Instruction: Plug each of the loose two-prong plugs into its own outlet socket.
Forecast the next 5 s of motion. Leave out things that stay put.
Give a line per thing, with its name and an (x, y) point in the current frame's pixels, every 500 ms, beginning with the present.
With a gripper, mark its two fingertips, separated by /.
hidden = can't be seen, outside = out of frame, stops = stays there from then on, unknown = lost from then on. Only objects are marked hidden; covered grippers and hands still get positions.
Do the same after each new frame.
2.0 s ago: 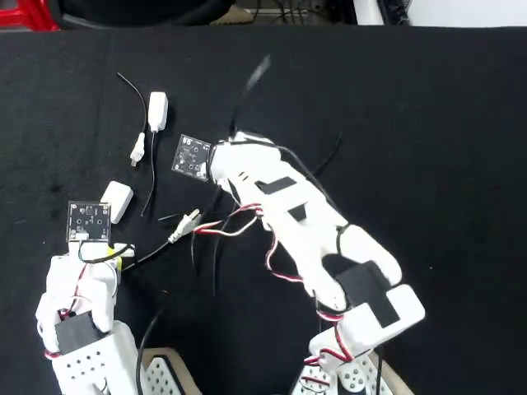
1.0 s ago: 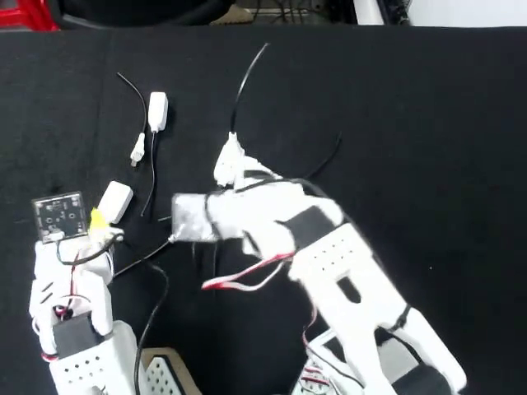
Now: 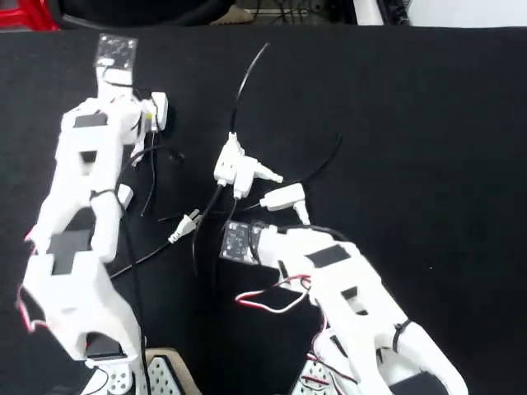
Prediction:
white outlet socket with cord: (157, 112) (157, 112) hidden hidden hidden hidden hidden hidden hidden (156, 257) (156, 257)
left gripper: (128, 123)/(148, 123) (144, 109)/(168, 109) (151, 119)/(178, 121) (150, 125)/(171, 128) (143, 140)/(159, 144) (137, 212)/(154, 219) (133, 275)/(150, 283) (118, 264)/(139, 266) (104, 252)/(127, 248) (72, 253)/(94, 243) (72, 266)/(88, 259)
right gripper: (268, 253)/(274, 232) (268, 255)/(274, 236) (268, 255)/(274, 236) (268, 256)/(274, 237) (268, 256)/(274, 237) (268, 256)/(274, 237) (266, 257)/(271, 238) (258, 260)/(262, 241) (251, 263)/(254, 244) (219, 258)/(219, 237) (181, 240)/(178, 220)

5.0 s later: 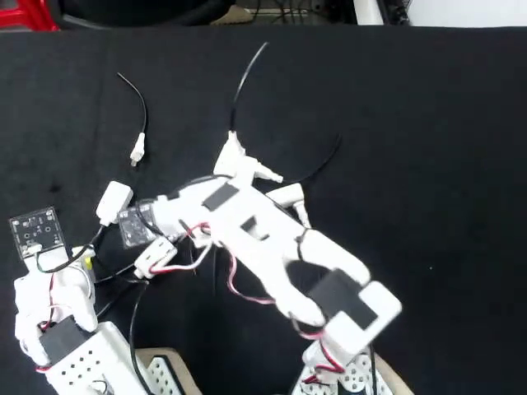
white outlet socket with cord: (156, 257) (156, 257) (156, 257) (157, 261) (160, 267) stops
white two-prong plug with cord: hidden (171, 225) hidden hidden hidden hidden hidden hidden (203, 186) (225, 218) hidden
white socket with inserted plug: (229, 160) (231, 156) (230, 156) (230, 156) (231, 156) (233, 151) (236, 136) stops
left gripper: (72, 266)/(88, 259) (79, 264)/(95, 260) (79, 264)/(95, 260) (77, 262)/(93, 258) (72, 256)/(88, 250) (72, 256)/(88, 250) (73, 254)/(90, 249) (84, 249)/(100, 246) stops
right gripper: (181, 240)/(178, 220) (174, 234)/(170, 218) (170, 236)/(166, 225) (172, 236)/(167, 227) (174, 237)/(168, 229) (181, 216)/(178, 206) (190, 177)/(194, 167) (182, 170)/(190, 160) (196, 193)/(207, 183) (211, 225)/(221, 211) (242, 238)/(250, 228)

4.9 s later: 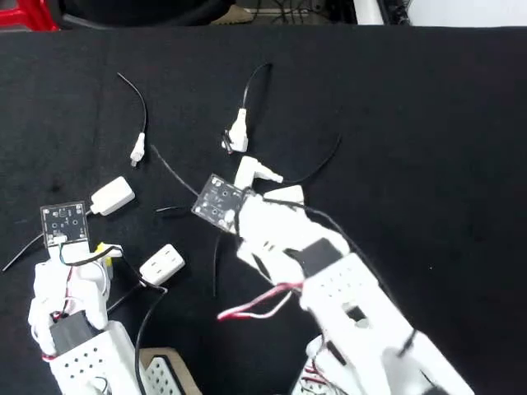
right gripper: (241, 236)/(249, 226) (245, 245)/(252, 235) (248, 246)/(253, 236) (252, 246)/(259, 231) (252, 248)/(259, 232) (250, 250)/(258, 233) (251, 251)/(259, 235) (254, 253)/(261, 239) (249, 254)/(255, 243) (238, 253)/(244, 242) (222, 258)/(227, 247)

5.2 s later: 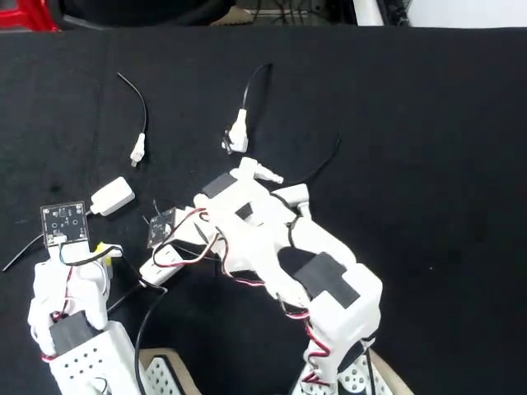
white two-prong plug with cord: hidden hidden hidden (204, 158) (221, 177) (212, 203) (210, 202) (209, 202) hidden hidden hidden
left gripper: (85, 246)/(101, 243) (85, 246)/(101, 243) (91, 242)/(109, 240) (127, 221)/(153, 227) (175, 207)/(215, 225) (174, 197)/(207, 225) (144, 212)/(179, 234) (110, 232)/(143, 246) (70, 260)/(94, 262) (39, 281)/(57, 274) (45, 278)/(63, 272)
right gripper: (216, 260)/(221, 249) (213, 246)/(218, 236) (194, 194)/(205, 185) (189, 158)/(207, 150) (205, 172)/(226, 165) (196, 197)/(207, 187) (196, 199)/(209, 189) (191, 211)/(204, 202) (180, 238)/(192, 231) (173, 259)/(184, 254) (176, 256)/(187, 251)

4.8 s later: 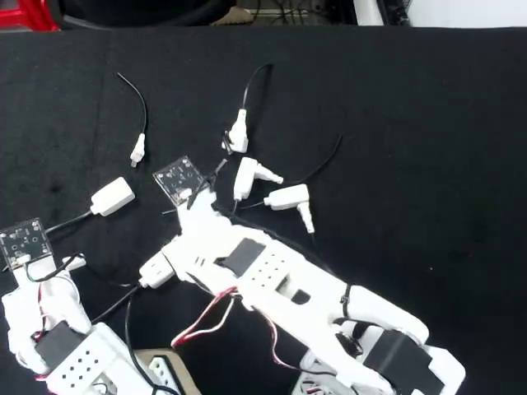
left gripper: (45, 278)/(63, 272) (45, 278)/(63, 272) (47, 277)/(65, 272) (64, 273)/(84, 270) (102, 256)/(133, 266) (146, 261)/(170, 287) (156, 259)/(180, 283) (152, 254)/(179, 277) (148, 248)/(177, 272) (147, 246)/(172, 265) (148, 243)/(169, 258)
right gripper: (176, 256)/(188, 252) (176, 255)/(187, 250) (174, 254)/(186, 249) (174, 252)/(187, 245) (188, 253)/(200, 233) (210, 247)/(222, 225) (212, 240)/(224, 219) stops

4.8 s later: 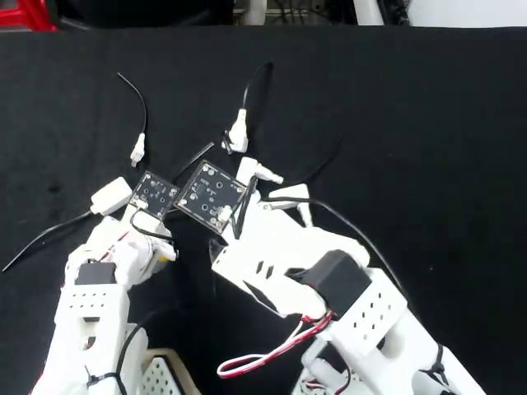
white outlet socket with cord: hidden (152, 250) (148, 246) (171, 217) (194, 188) (198, 182) stops
left gripper: (149, 246)/(166, 260) (146, 239)/(174, 255) (144, 238)/(164, 247) (165, 203)/(193, 214) (185, 169)/(222, 181) (149, 183)/(182, 188) (99, 209)/(125, 204) (97, 205)/(123, 202) (108, 205)/(132, 209) (124, 227)/(144, 235) (141, 245)/(159, 252)
right gripper: (210, 239)/(223, 218) (210, 239)/(223, 218) (210, 239)/(223, 218) (228, 226)/(242, 208) (245, 214)/(261, 199) (245, 211)/(260, 197) (241, 210)/(255, 197) (239, 209)/(254, 197) (238, 209)/(253, 197) (234, 210)/(248, 198) (227, 212)/(241, 200)

